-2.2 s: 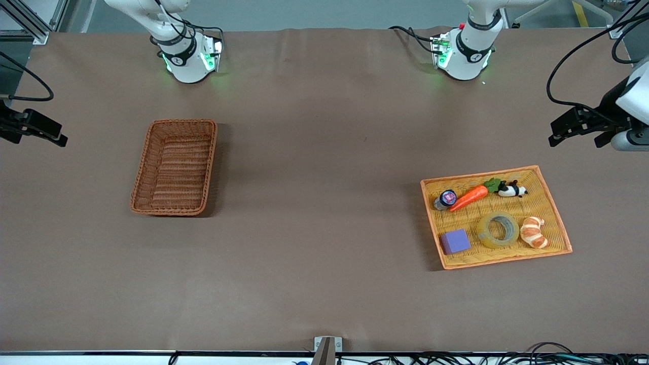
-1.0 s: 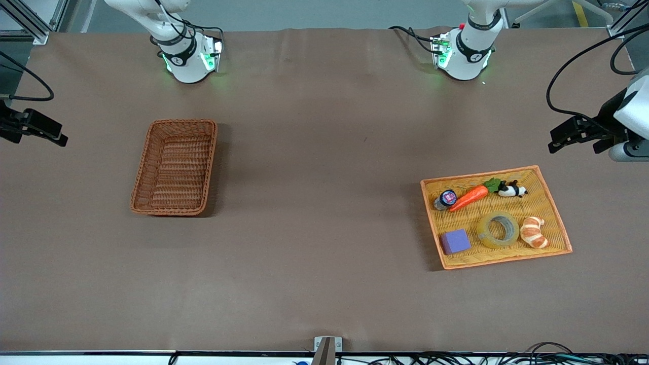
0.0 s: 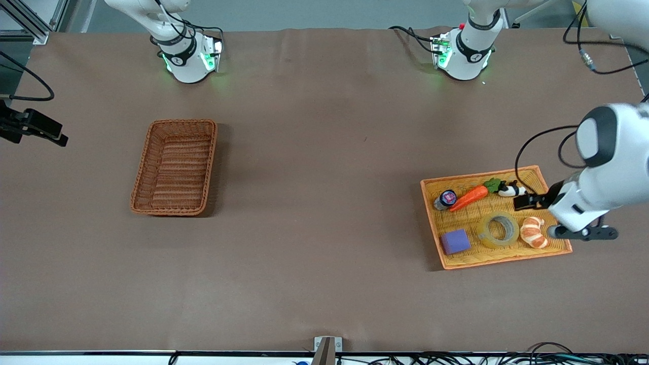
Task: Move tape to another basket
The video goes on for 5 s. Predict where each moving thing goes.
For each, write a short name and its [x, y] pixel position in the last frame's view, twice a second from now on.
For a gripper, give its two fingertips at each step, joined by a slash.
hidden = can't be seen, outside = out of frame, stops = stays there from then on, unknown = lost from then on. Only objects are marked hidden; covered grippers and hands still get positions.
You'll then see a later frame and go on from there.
yellowish tape roll: [498, 230] [498, 230] [498, 230] [496, 231] [493, 232] [512, 228] [463, 219] [376, 207] [319, 195] hidden hidden
robot's left gripper: [516, 208]/[549, 209] [509, 222]/[538, 221] [501, 228]/[529, 227] [496, 228]/[520, 226] [505, 229]/[511, 229] [528, 227]/[535, 226] [489, 222]/[496, 222] [382, 206]/[389, 207] [326, 195]/[332, 196] [308, 186]/[314, 188] [310, 187]/[330, 194]
robot's right gripper: [22, 140]/[65, 143] [22, 140]/[65, 143] [22, 140]/[65, 143] [23, 140]/[66, 143] [23, 140]/[66, 143] [23, 140]/[66, 143] [23, 140]/[66, 143] [23, 140]/[66, 143] [24, 140]/[66, 143] [76, 163]/[115, 162] [141, 181]/[176, 176]

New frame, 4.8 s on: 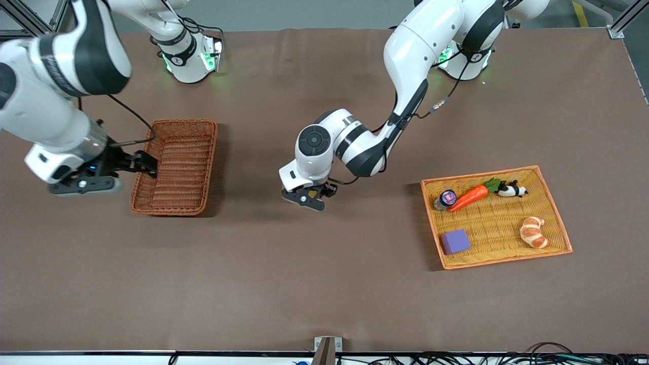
yellowish tape roll: hidden [300, 187] [300, 187] [300, 187] [299, 187] [298, 187] [277, 190] [212, 191] [173, 174] [179, 165] [172, 165]
robot's left gripper: [306, 189]/[319, 194] [334, 189]/[363, 199] [426, 187]/[461, 203] [514, 173]/[554, 184] [525, 161]/[566, 165] [523, 161]/[564, 165] [519, 155]/[559, 155] [510, 162]/[550, 164] [505, 157]/[544, 159] [506, 158]/[546, 159] [509, 154]/[549, 156]
robot's right gripper: [117, 178]/[153, 175] [202, 186]/[233, 183] [253, 189]/[280, 191] [266, 181]/[292, 185] [274, 175]/[298, 181] [276, 184]/[288, 188] [276, 184]/[281, 186] [192, 191]/[198, 192] [154, 177]/[161, 176] [163, 167]/[169, 167] [155, 169]/[161, 168]

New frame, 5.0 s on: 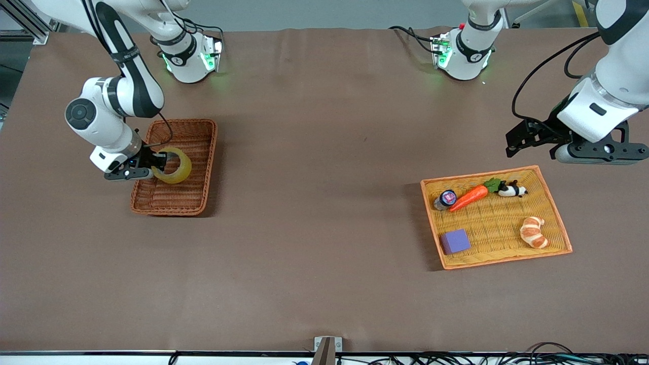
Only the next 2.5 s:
robot's left gripper: [509, 154]/[549, 156] [513, 150]/[554, 151] [515, 142]/[557, 143] stops
robot's right gripper: [155, 169]/[161, 168] [144, 173]/[166, 171] [100, 181]/[134, 178] [53, 170]/[93, 168] [16, 124]/[62, 126] [20, 126]/[65, 128]

